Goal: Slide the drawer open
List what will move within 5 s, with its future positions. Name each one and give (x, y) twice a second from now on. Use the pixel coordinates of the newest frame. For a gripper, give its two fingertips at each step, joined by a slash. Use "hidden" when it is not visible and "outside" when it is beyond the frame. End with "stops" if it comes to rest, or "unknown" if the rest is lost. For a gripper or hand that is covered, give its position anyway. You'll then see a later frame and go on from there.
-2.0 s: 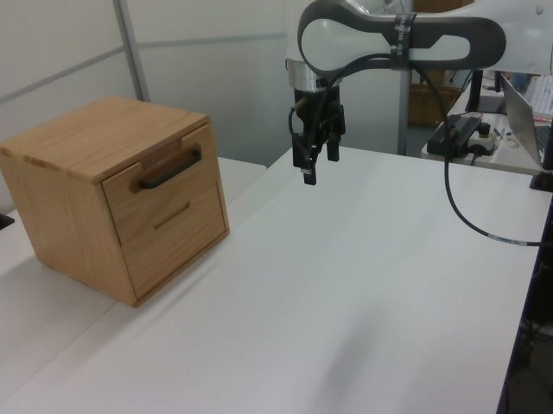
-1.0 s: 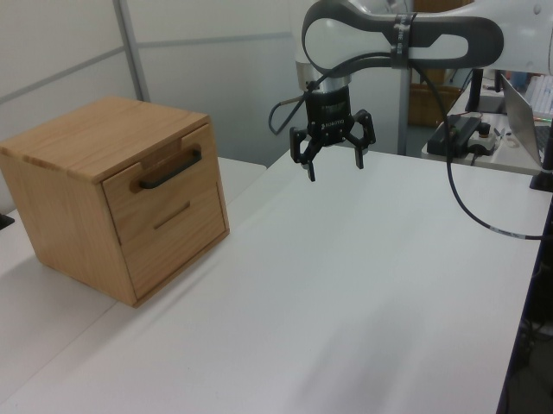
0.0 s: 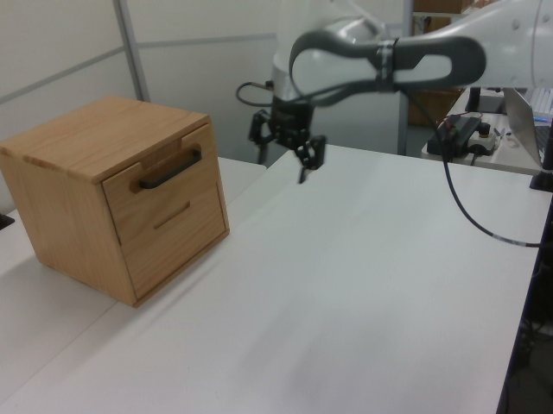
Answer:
wooden drawer with black handle: (138, 173) (138, 173) (138, 173) (138, 173) (138, 173) (138, 173) (141, 175) (149, 178) (156, 181) (163, 184) (171, 188)
gripper: (300, 182)/(263, 163) (243, 191)/(214, 162) (212, 174)/(190, 138) (198, 184)/(180, 147) (184, 177)/(174, 156) (178, 174)/(175, 167) (181, 175)/(177, 168) (192, 179)/(188, 172) (204, 184)/(200, 178) (211, 188)/(206, 182) (220, 192)/(215, 186)

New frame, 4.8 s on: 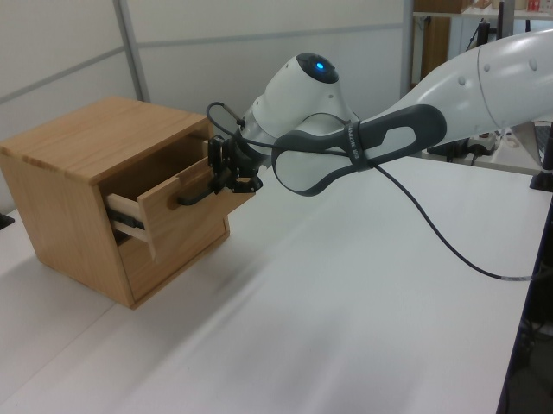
wooden drawer with black handle: (168, 186) (178, 191) (190, 195) (201, 200) (205, 202) stops
gripper: (217, 191)/(212, 185) (229, 196)/(224, 191) (250, 203)/(244, 198) (271, 203)/(265, 199) (275, 200)/(270, 197) (307, 191)/(281, 179) (341, 177)/(292, 178) (337, 173)/(296, 187) (334, 172)/(304, 192) (338, 176)/(311, 197) (335, 184)/(309, 206)

